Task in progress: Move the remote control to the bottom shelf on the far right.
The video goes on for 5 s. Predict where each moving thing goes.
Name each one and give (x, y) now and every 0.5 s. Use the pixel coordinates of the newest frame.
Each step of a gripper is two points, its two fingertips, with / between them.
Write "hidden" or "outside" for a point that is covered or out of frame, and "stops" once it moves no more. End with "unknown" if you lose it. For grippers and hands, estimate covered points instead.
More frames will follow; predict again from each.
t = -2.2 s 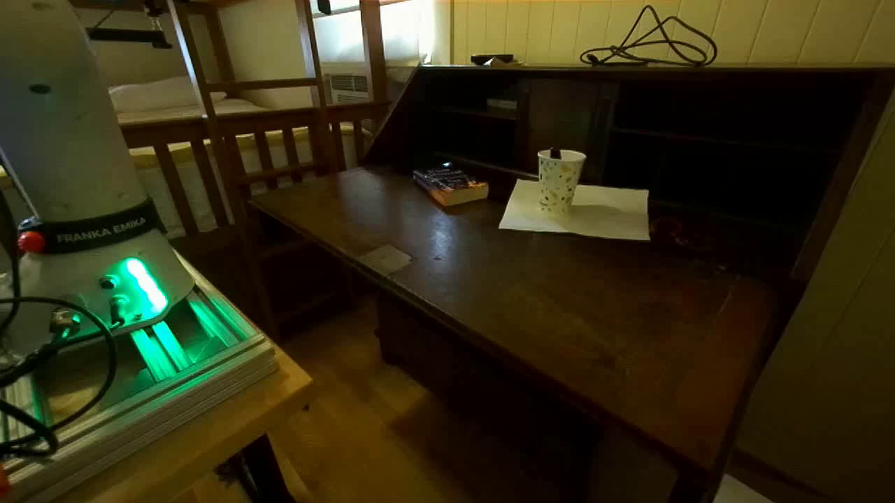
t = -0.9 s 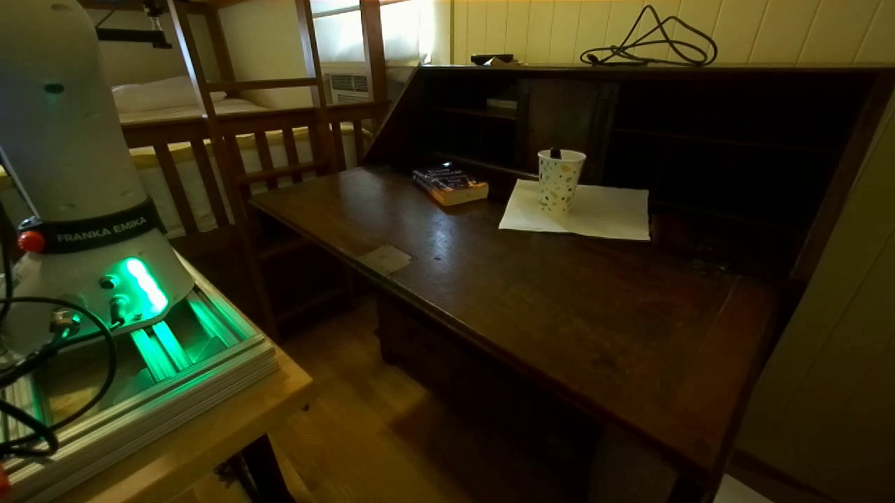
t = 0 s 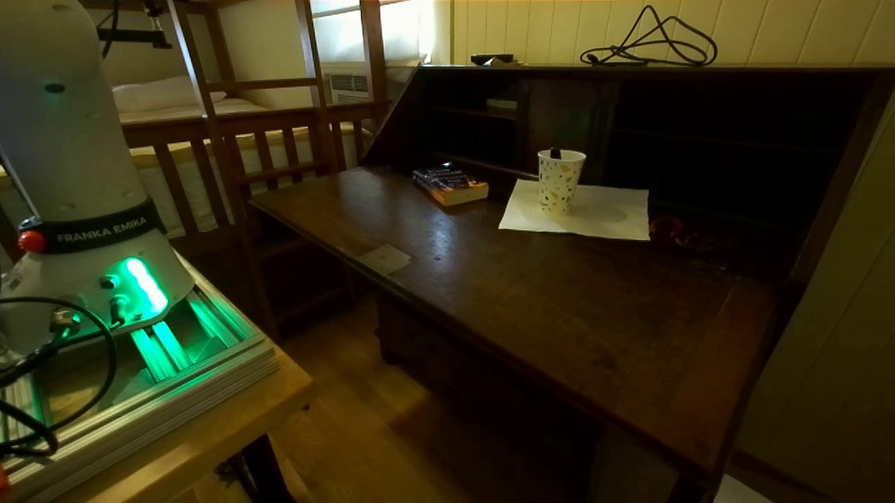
gripper: outside outside outside outside outside (498, 6)/(472, 11) (500, 35)/(475, 41) (492, 45)/(467, 50) stops

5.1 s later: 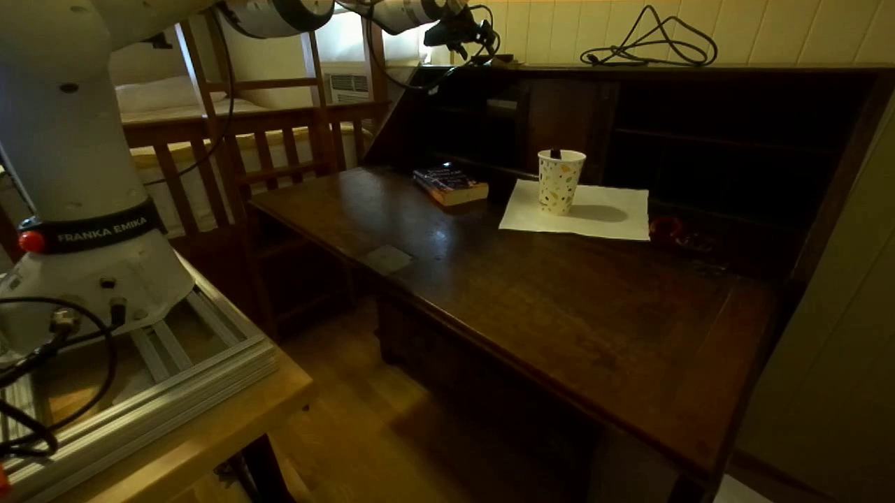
black remote control: (492, 59) (492, 59) (492, 59) (492, 59) (492, 59) (496, 49) (508, 21) hidden hidden hidden (592, 14)
gripper: (492, 53)/(467, 57) (490, 56)/(466, 60) (492, 57)/(468, 59) (491, 60)/(471, 61) (489, 59)/(473, 61) (493, 53)/(478, 55) (497, 22)/(482, 24) outside outside outside (560, 18)/(563, 16)

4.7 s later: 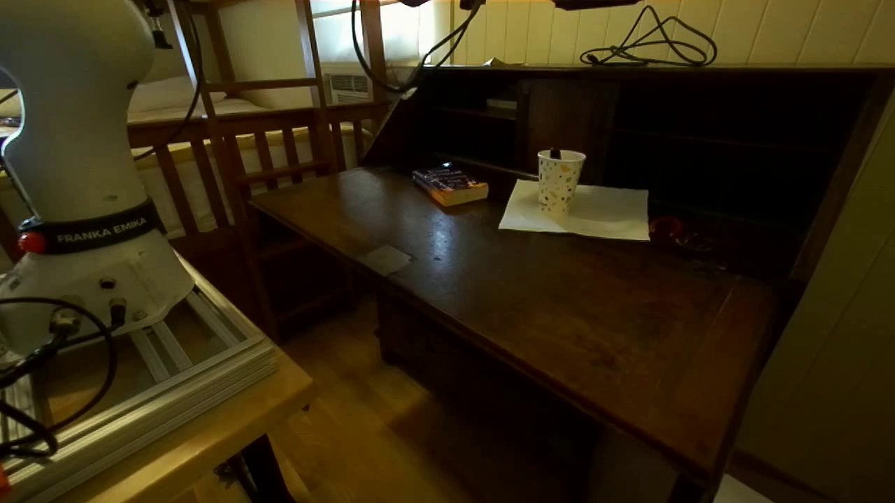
black remote control: (596, 0) (587, 24) (562, 35) (599, 44) (637, 54) (645, 75) (645, 77) (630, 90) (630, 96) (632, 101) (635, 103)
gripper: (570, 1)/(568, 1) (545, 31)/(549, 26) (523, 42)/(525, 35) (544, 52)/(543, 52) (592, 49)/(580, 59) (616, 79)/(597, 84) (624, 81)/(604, 83) (608, 93)/(586, 98) (605, 96)/(580, 101) (619, 100)/(592, 105) (618, 115)/(592, 118)

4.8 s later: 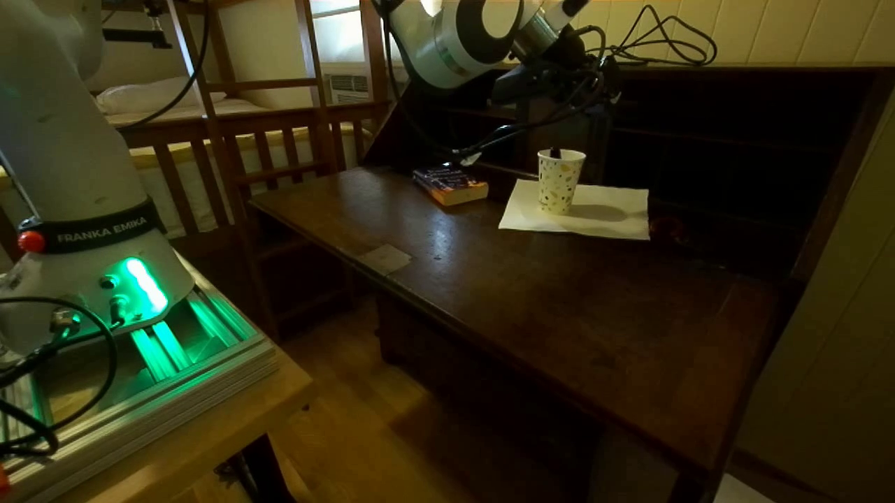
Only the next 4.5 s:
black remote control: (631, 103) (643, 102) (642, 106) (651, 111) (660, 115) (666, 118) stops
gripper: (617, 110)/(590, 114) (638, 104)/(611, 109) (644, 108)/(617, 111) (652, 112)/(625, 113) (671, 118)/(643, 122) (668, 121)/(641, 125) (683, 117)/(641, 125) (682, 115)/(639, 121) (688, 97)/(638, 103) (727, 78)/(663, 93)

